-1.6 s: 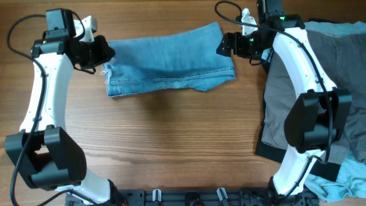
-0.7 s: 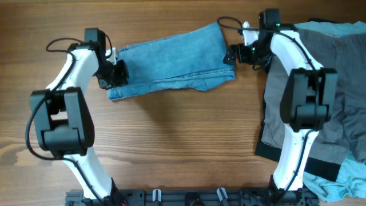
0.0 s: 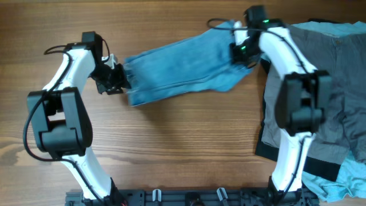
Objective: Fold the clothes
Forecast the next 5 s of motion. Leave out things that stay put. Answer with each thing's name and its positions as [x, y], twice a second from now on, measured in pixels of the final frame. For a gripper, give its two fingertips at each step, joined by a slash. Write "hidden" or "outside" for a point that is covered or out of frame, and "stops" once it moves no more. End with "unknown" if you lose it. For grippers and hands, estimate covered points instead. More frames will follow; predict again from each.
blue denim jeans: [190, 66] [184, 61] [184, 54] [207, 41] [186, 52] [169, 60] [169, 60] [158, 58] [157, 62] [159, 62] [158, 65]
robot's left gripper: [124, 90]/[130, 87] [122, 83]/[129, 79] [135, 67]/[140, 65] [173, 60]/[174, 59] [174, 69]/[177, 67] [137, 55]/[137, 55] [134, 88]/[134, 88] [139, 87]/[139, 87] [140, 88]/[140, 88] [121, 62]/[122, 62] [145, 69]/[145, 69]
robot's right gripper: [235, 60]/[236, 60] [205, 38]/[207, 37] [212, 38]/[214, 37] [234, 21]/[235, 21] [197, 45]/[198, 45] [175, 59]/[176, 59] [176, 59]/[177, 59] [149, 70]/[151, 69] [154, 53]/[162, 47] [173, 81]/[173, 81] [174, 89]/[175, 89]

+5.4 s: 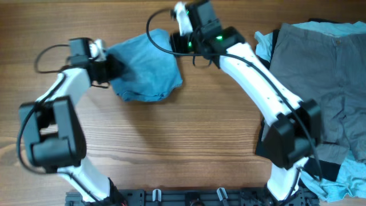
blue denim jeans: [146, 69] [144, 71] [145, 73] [146, 75] [149, 78] [151, 81] [152, 81] [141, 78] [195, 51] [219, 46] [211, 55]
robot's left gripper: [120, 66]/[124, 64] [133, 89]/[135, 88] [98, 93]/[100, 91] [129, 84]/[135, 82] [115, 93]/[126, 87] [119, 86]/[131, 79] stops
robot's right gripper: [170, 37]/[171, 37] [172, 74]/[172, 74] [168, 76]/[168, 75] [170, 67]/[170, 67] [174, 79]/[176, 79] [177, 85]/[201, 89] [167, 97]/[185, 108] [157, 96]/[157, 96] [220, 54]/[221, 54] [228, 52]/[229, 52] [251, 37]/[252, 37]

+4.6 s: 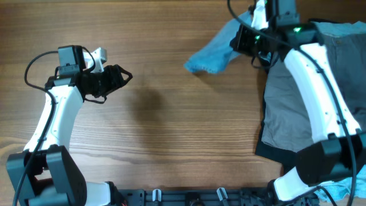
blue denim jeans: [222, 47] [209, 57] [196, 67] [169, 57] [169, 57] [162, 57] [128, 56] [93, 55] [73, 54] stops
robot's left gripper: [120, 82]/[131, 76] [119, 80]/[130, 74] [125, 64]/[127, 63] [107, 66]/[113, 63] [123, 79]/[135, 72] [151, 76]/[165, 64] [162, 66]/[163, 66] [72, 57]/[73, 55] [62, 83]/[62, 63] [73, 80]/[96, 72] [72, 93]/[103, 88]
robot's right gripper: [232, 44]/[233, 44] [250, 42]/[251, 42] [203, 53]/[206, 52] [163, 57]/[188, 46] [189, 45]/[189, 45] [186, 65]/[186, 65] [194, 72]/[194, 72] [209, 40]/[209, 40] [211, 44]/[211, 44] [232, 33]/[235, 33] [248, 52]/[285, 47]

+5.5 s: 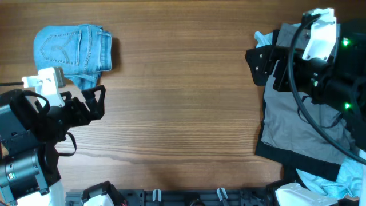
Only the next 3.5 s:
robot's left gripper: [72, 93]/[103, 88] [72, 93]/[103, 88] [72, 93]/[103, 88] [72, 93]/[103, 88] [72, 93]/[103, 88] [80, 79]/[117, 86] [98, 104]/[130, 111] [105, 107]/[134, 112]
robot's right gripper: [247, 53]/[283, 56] [243, 48]/[282, 27] [248, 105]/[280, 93] [250, 110]/[281, 102] stops

